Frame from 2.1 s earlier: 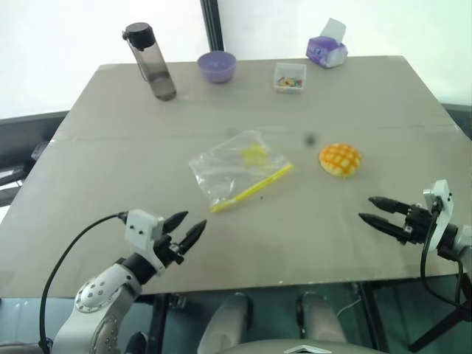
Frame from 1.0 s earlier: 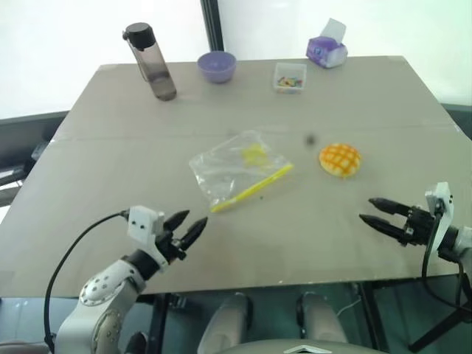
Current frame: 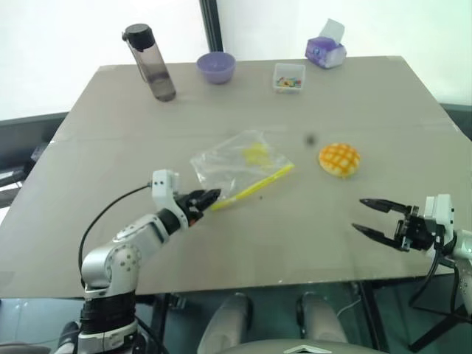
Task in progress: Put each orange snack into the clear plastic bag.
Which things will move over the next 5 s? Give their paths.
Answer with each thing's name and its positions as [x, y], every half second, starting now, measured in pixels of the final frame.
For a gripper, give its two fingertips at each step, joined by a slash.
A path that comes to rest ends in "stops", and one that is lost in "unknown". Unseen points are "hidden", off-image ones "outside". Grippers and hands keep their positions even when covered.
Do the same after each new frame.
clear plastic bag with yellow zipper: [240, 168] [242, 168] [249, 167] [258, 167] [272, 180] [273, 178] [269, 149] [260, 129] [257, 134] stops
left gripper: [206, 191]/[221, 190] [214, 183]/[219, 179] [223, 180]/[228, 179] [225, 181]/[231, 190] [234, 192]/[239, 191] [240, 195]/[244, 193] [231, 161]/[241, 167] [233, 146]/[247, 164] [229, 150]/[241, 169] [234, 157]/[244, 175] [237, 163]/[243, 172]
right gripper: [359, 200]/[352, 224] [361, 199]/[352, 222] [360, 197]/[352, 219] [354, 194]/[346, 216] [318, 181]/[317, 202] [305, 174]/[309, 181] [304, 146]/[305, 152] [294, 120]/[294, 126] [289, 122]/[289, 129] [286, 123]/[286, 130] [284, 123]/[284, 130]

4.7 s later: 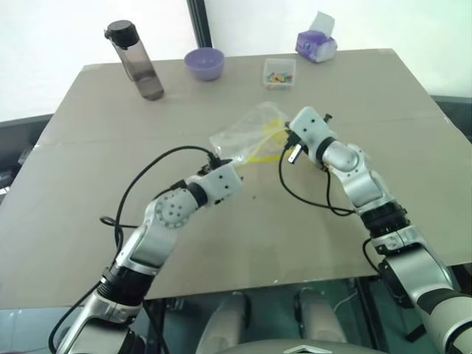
clear plastic bag with yellow zipper: [255, 136] [255, 137] [259, 140] [262, 143] [261, 143] [261, 143] [263, 144] [260, 140] [262, 141] stops
left gripper: [233, 160]/[243, 178] [240, 165]/[243, 168] [239, 164]/[242, 167] [238, 164]/[241, 166] [239, 163]/[242, 165] [240, 163]/[243, 165] stops
right gripper: [285, 123]/[285, 130] [283, 123]/[283, 130] [290, 132]/[289, 137] [291, 140]/[289, 144] [276, 151]/[274, 154] [272, 154]/[270, 160] [275, 154]/[273, 162] [285, 148]/[276, 161] [305, 146]/[292, 159] [325, 144]/[309, 157] [334, 150]/[325, 158]

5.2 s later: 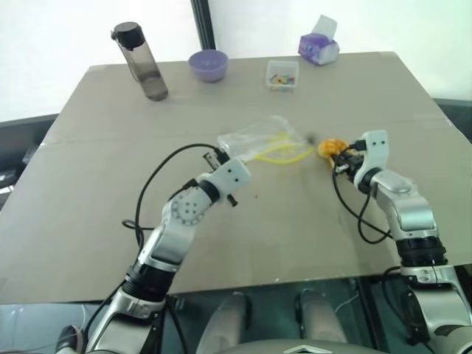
clear plastic bag with yellow zipper: [265, 142] [265, 142] [266, 142] [266, 141] [264, 137] [263, 138] [271, 145] [277, 145] [283, 142] [290, 139] [292, 145]
round orange lattice bun: [337, 155] [336, 150] [335, 143] [312, 149] [291, 143] [273, 139] [280, 154] [281, 153] [284, 148] [287, 139] [286, 146]
left gripper: [243, 161]/[246, 163] [244, 161]/[247, 163] [245, 161]/[248, 164] [248, 163]/[251, 165] [257, 165]/[260, 167] [263, 167]/[266, 169] [257, 160]/[260, 162] [260, 161]/[263, 163] [256, 150]/[258, 152] [255, 138]/[258, 141] [257, 155]/[259, 158]
right gripper: [336, 153]/[331, 157] [337, 148]/[333, 152] [337, 141]/[333, 146] [315, 148]/[311, 153] [293, 140]/[290, 145] [274, 138]/[271, 142] [305, 150]/[294, 167] [331, 153]/[322, 172] [328, 147]/[323, 157] [328, 136]/[326, 141] [333, 136]/[331, 142]

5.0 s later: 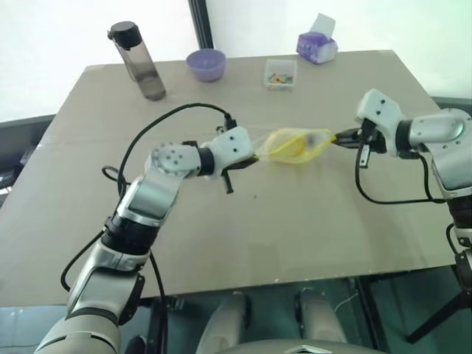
clear plastic bag with yellow zipper: [292, 145] [294, 145] [295, 148] [294, 151] [296, 153] [297, 154] stops
round orange lattice bun: [286, 146] [286, 147] [289, 151] [288, 155] [289, 155] [290, 156] [291, 158] stops
left gripper: [257, 155]/[259, 158] [259, 148]/[261, 151] [258, 142]/[260, 145] [259, 136]/[260, 139] [262, 136]/[263, 139] stops
right gripper: [333, 136]/[331, 142] [320, 127]/[318, 138] [302, 122]/[300, 140] [279, 124]/[277, 148] [274, 126]/[272, 149] [271, 129]/[269, 147] [270, 134]/[270, 141] [271, 125]/[268, 150] [268, 134]/[268, 139] stops

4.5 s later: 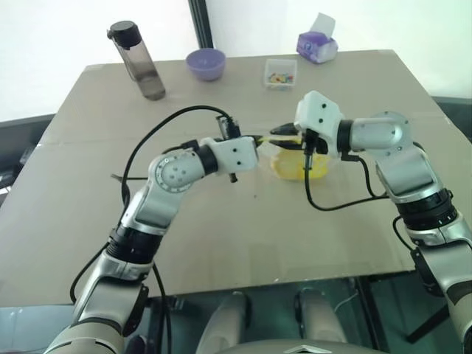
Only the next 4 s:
clear plastic bag with yellow zipper: [297, 157] [298, 157] [298, 157] [291, 156] [285, 155] [282, 136] [271, 158] [278, 180] [283, 182]
round orange lattice bun: [291, 160] [291, 160] [291, 160] [287, 159] [283, 159] [280, 145] [272, 153] [277, 179] [280, 180]
left gripper: [263, 136]/[263, 139] [263, 136]/[264, 139] [264, 136]/[265, 139] [254, 137]/[255, 140] [246, 137]/[247, 140] [243, 115]/[246, 118] [249, 191]/[251, 194] [230, 198]/[239, 213] [204, 196]/[218, 207]
right gripper: [270, 132]/[268, 141] [271, 133]/[270, 142] [271, 135]/[271, 142] [291, 136]/[290, 141] [317, 133]/[316, 138] [321, 106]/[319, 110] [320, 169]/[319, 173] [341, 183]/[335, 201] [368, 184]/[358, 199]

